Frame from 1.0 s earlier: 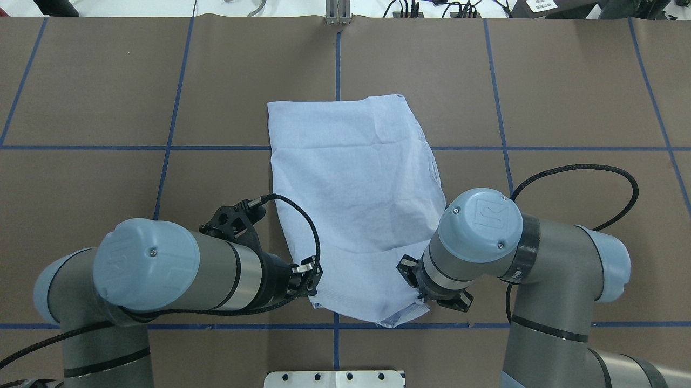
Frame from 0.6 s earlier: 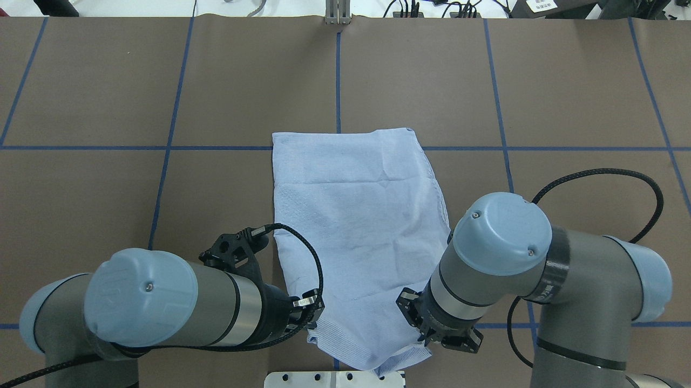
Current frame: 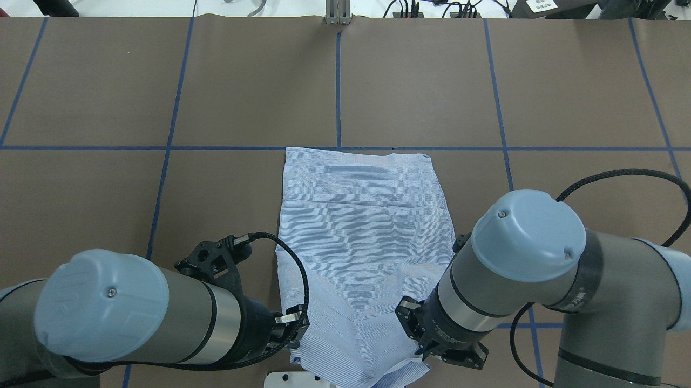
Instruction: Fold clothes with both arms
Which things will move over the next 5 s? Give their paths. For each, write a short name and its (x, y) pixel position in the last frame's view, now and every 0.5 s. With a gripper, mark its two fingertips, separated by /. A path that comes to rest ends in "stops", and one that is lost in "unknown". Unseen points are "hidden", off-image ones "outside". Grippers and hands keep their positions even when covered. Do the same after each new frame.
light blue striped shirt: (365, 265) (366, 237) (366, 216) (364, 212) (363, 206) stops
robot's left gripper: (295, 339)/(297, 339) (297, 277)/(298, 276) (284, 203)/(285, 202) (290, 172)/(290, 171) (292, 157)/(293, 157) (291, 156)/(292, 156) (292, 156)/(293, 156) (269, 154)/(297, 136) (227, 127)/(265, 109) (109, 79)/(155, 76) outside
robot's right gripper: (421, 353)/(422, 353) (412, 297)/(413, 297) (419, 225)/(420, 226) (410, 182)/(411, 182) (398, 157)/(398, 158) (397, 148)/(398, 149) (394, 148)/(402, 153) (381, 132)/(415, 152) (413, 111)/(452, 131) (501, 104)/(547, 109) (608, 114)/(655, 110)

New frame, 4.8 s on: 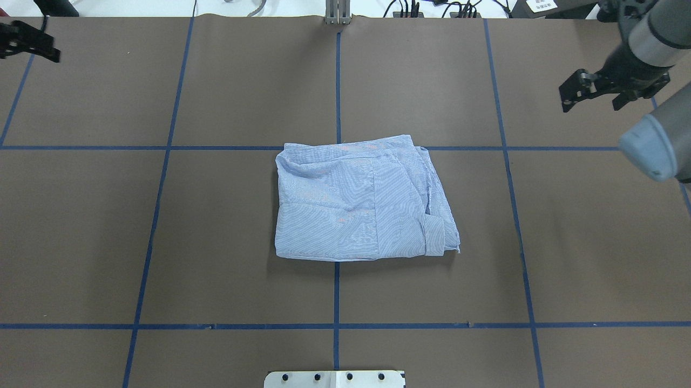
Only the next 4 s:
robot's left gripper: (4, 54)/(53, 58) outside outside outside outside outside outside stops
robot's right gripper: (566, 109)/(613, 107) (673, 129)/outside outside outside outside outside outside outside outside

